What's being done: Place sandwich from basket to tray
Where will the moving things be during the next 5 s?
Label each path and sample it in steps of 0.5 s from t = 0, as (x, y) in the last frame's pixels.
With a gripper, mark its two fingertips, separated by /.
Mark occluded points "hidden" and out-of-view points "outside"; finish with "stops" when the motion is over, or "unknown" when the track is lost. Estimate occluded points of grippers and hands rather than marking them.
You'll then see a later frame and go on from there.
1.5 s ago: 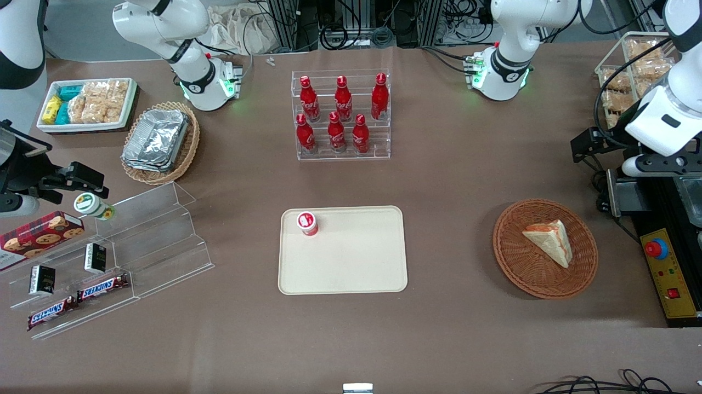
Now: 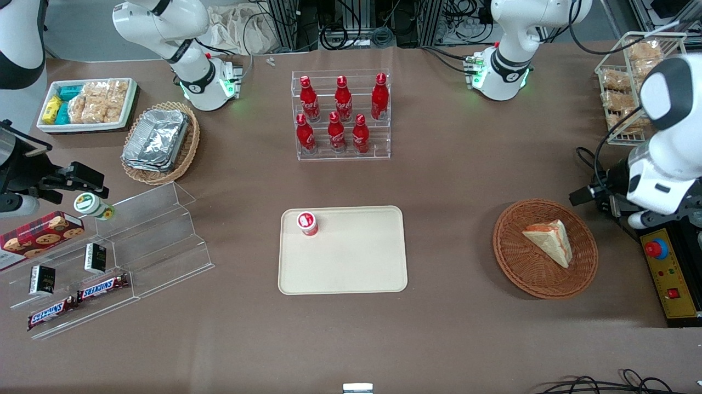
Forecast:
triangular sandwich: (551, 240) (551, 240) (551, 241) (551, 241) (551, 240) (551, 240) (547, 226) (483, 209) (401, 226) (397, 239) (393, 251)
gripper: (573, 203)/(607, 192) (558, 226)/(585, 212) (549, 243)/(570, 225) (551, 239)/(572, 220) (560, 237)/(579, 216) (546, 248)/(559, 233) (559, 227)/(567, 221) (476, 200)/(483, 198) (394, 213)/(401, 214) (388, 238)/(394, 239) (382, 249)/(402, 250)

